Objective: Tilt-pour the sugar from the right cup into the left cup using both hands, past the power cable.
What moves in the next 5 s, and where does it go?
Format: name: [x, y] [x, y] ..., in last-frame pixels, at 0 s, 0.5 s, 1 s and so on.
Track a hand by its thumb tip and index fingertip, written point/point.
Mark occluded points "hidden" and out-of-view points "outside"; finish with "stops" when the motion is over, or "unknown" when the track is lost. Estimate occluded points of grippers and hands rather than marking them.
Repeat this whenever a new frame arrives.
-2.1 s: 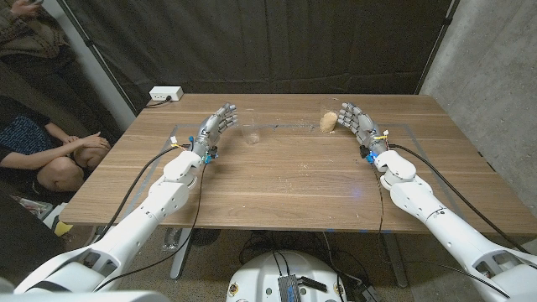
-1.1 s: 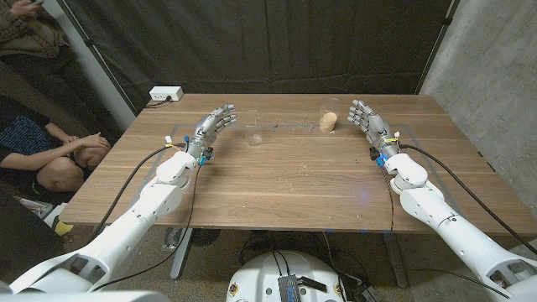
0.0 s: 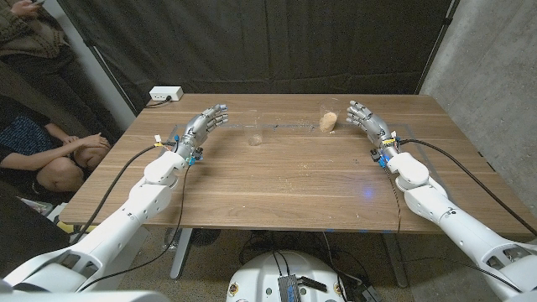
left robot hand: [227, 120]/[226, 106] [229, 121]/[229, 107] [231, 122]/[230, 109] stops
right robot hand: [347, 118]/[351, 102] [351, 118]/[353, 103] [353, 119]/[354, 106] [349, 121]/[355, 111] [347, 122]/[356, 111] [347, 124]/[357, 110] [345, 126]/[355, 111] [341, 125]/[352, 109] [335, 123]/[347, 109] [330, 121]/[343, 108] [326, 117]/[339, 105]

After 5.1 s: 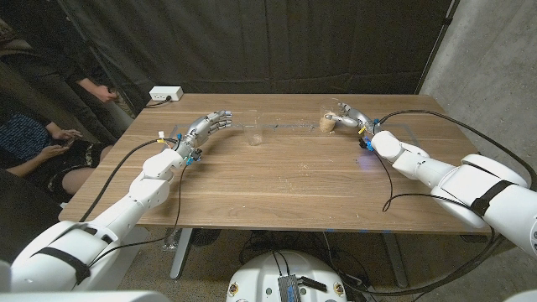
robot's right hand: [333, 110] [327, 110] [324, 109] [326, 109] [328, 108] [328, 108] [326, 108] [322, 108] [323, 109] [323, 112] [325, 113]

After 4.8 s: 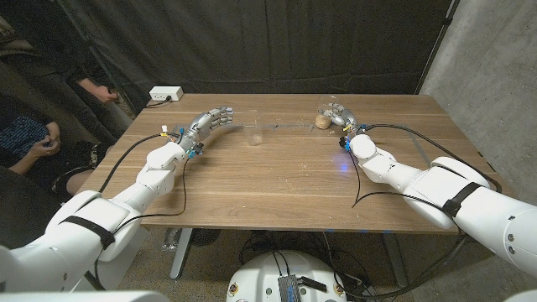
clear plastic cup with sugar: [326, 112] [328, 114] [332, 107] [335, 101] [337, 99] [338, 97] [338, 95] [339, 94] [339, 92] stops
left robot hand: [232, 121]/[232, 109] [233, 122]/[233, 110] [233, 124]/[233, 112] [232, 125]/[232, 113] [229, 125]/[228, 112] [225, 127]/[223, 112] [227, 129]/[225, 112] [230, 130]/[226, 112] [232, 132]/[227, 113] [237, 132]/[232, 113] [244, 132]/[238, 114]
right robot hand: [320, 112]/[328, 105] [322, 112]/[330, 105] [324, 107]/[333, 99] [328, 103]/[336, 92] [330, 100]/[337, 89] [331, 100]/[338, 88] [331, 98]/[338, 86] [331, 97]/[339, 84] [332, 95]/[339, 82] stops

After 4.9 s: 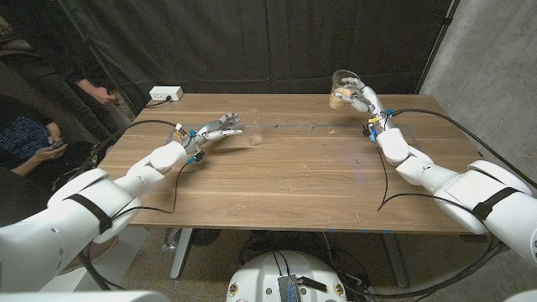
empty clear plastic cup: [253, 128] [253, 128] [253, 128] [253, 128] [254, 129] [255, 129] [254, 131] [254, 130] [253, 122] [252, 115] [250, 109]
left robot hand: [243, 132]/[237, 114] [248, 131]/[242, 114] [253, 129]/[248, 115] [257, 130]/[252, 116] [259, 132]/[256, 118] [262, 133]/[258, 119] [260, 134]/[258, 121] [259, 133]/[256, 120] [257, 127]/[255, 113] [256, 119]/[254, 106] [255, 112]/[254, 101]
right robot hand: [335, 93]/[341, 80] [336, 93]/[343, 80] [338, 93]/[345, 80] [340, 93]/[346, 80] [342, 93]/[348, 80] [343, 93]/[350, 80] [343, 94]/[350, 80] [343, 93]/[350, 80] [344, 91]/[350, 78] [345, 88]/[349, 76] [344, 86]/[349, 74]

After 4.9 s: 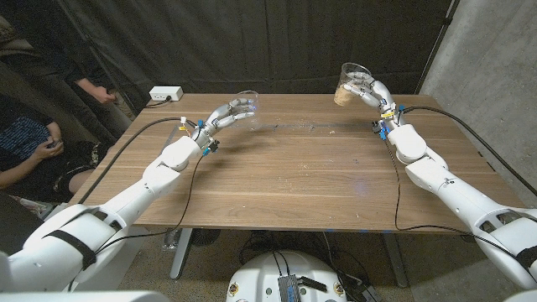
clear plastic cup with sugar: [351, 84] [353, 84] [355, 85] [357, 86] [360, 85] [362, 79] [362, 68] [358, 60] [352, 53] [344, 49] [333, 51]
empty clear plastic cup: [250, 110] [250, 105] [251, 101] [255, 98] [258, 100] [261, 104] [264, 106] [266, 107] [268, 109] [270, 110] [272, 111]
left robot hand: [254, 113]/[253, 102] [256, 108]/[255, 97] [258, 103]/[256, 92] [262, 99]/[259, 90] [264, 101]/[262, 92] [268, 104]/[264, 96] [270, 105]/[267, 98] [273, 106]/[270, 100] [274, 109]/[272, 101] stops
right robot hand: [344, 86]/[348, 74] [346, 86]/[350, 75] [348, 86]/[352, 75] [350, 86]/[353, 76] [353, 86]/[357, 75] [357, 79]/[359, 69] [356, 68]/[358, 58] [352, 60]/[353, 50] [345, 53]/[347, 44] [337, 50]/[338, 41] [326, 53]/[327, 43]

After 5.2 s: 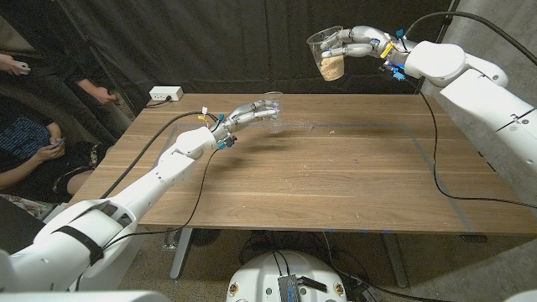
clear plastic cup with sugar: [328, 53] [319, 63] [315, 71] [313, 78] [313, 83] [314, 87] [312, 90] [312, 90] [312, 91] [312, 95] [311, 96]
empty clear plastic cup: [273, 112] [274, 112] [276, 113] [278, 114] [279, 115] [280, 116] [280, 117] stops
left robot hand: [278, 112]/[277, 103] [279, 112]/[279, 104] [280, 113]/[281, 104] [281, 114]/[282, 104] [282, 115]/[283, 106] [283, 117]/[284, 108] [283, 117]/[284, 108] [284, 118]/[286, 110] [286, 120]/[289, 111] stops
right robot hand: [321, 55]/[321, 45] [313, 65]/[312, 57] [309, 75]/[308, 66] [307, 82]/[305, 73] [308, 88]/[305, 79] [308, 93]/[305, 84] [307, 96]/[304, 86] [307, 96]/[304, 86] [307, 97]/[303, 90] [307, 102]/[303, 94] [306, 104]/[302, 96]

